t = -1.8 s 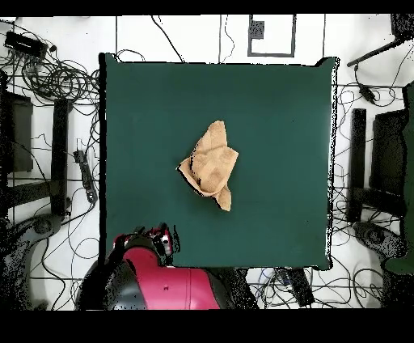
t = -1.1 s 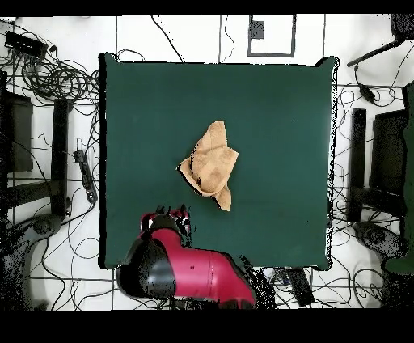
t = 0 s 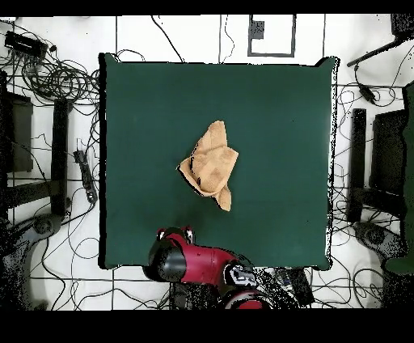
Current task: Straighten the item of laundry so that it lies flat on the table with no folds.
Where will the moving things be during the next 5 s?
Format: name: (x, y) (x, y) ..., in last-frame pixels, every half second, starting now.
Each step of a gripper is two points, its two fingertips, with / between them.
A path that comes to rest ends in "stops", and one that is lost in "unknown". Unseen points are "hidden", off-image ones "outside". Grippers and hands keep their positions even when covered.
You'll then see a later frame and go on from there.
gripper: (171, 227)/(183, 226) (170, 234)/(182, 234) (165, 234)/(177, 232) (166, 234)/(178, 231) (177, 219)/(189, 215) (182, 212)/(194, 207) (179, 214)/(191, 210) (178, 214)/(189, 210) (178, 213)/(190, 208) (177, 206)/(189, 201) (172, 197)/(184, 191)

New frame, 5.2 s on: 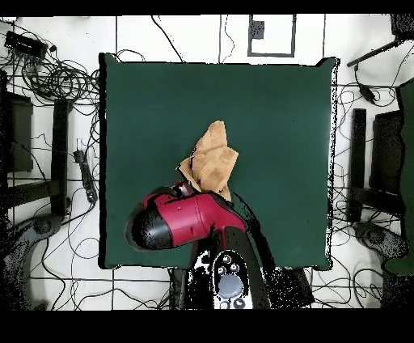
tan cloth: (210, 166) (210, 166) (210, 166) (210, 166) (210, 166) (210, 166) (210, 166) (210, 166) (211, 169) (213, 171) (218, 170)
gripper: (172, 190)/(184, 184) (187, 179)/(200, 173) (196, 176)/(209, 171) (183, 181)/(195, 175) (187, 185)/(199, 179) (192, 181)/(205, 176) (181, 180)/(193, 174) (175, 185)/(186, 179) (185, 196)/(195, 190) (187, 195)/(197, 190) (194, 193)/(205, 188)

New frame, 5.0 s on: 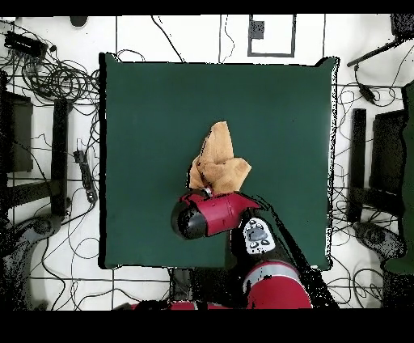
tan cloth: (218, 170) (219, 170) (219, 171) (220, 172) (224, 173) (232, 173) (245, 176) (266, 188) (293, 193) (306, 179) (329, 187)
gripper: (194, 193)/(205, 188) (194, 193)/(205, 188) (200, 190)/(200, 190) (203, 189)/(203, 189) (217, 184)/(217, 184) (229, 161)/(229, 161) (251, 166)/(251, 166) (278, 181)/(278, 181) (298, 189)/(298, 189) (319, 184)/(319, 184) (348, 192)/(348, 192)

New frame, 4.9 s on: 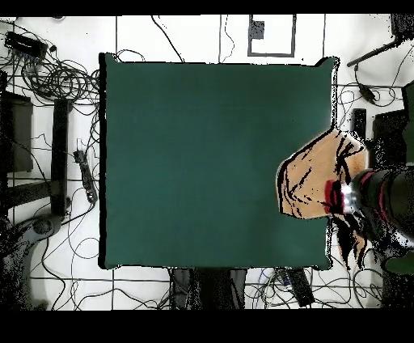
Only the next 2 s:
tan cloth: (326, 186) (341, 187) (317, 171) (247, 160) (258, 161)
gripper: (344, 191)/(344, 191) (367, 194)/(367, 194) (330, 184)/(330, 184) (272, 170)/(272, 170) (275, 179)/(275, 179)

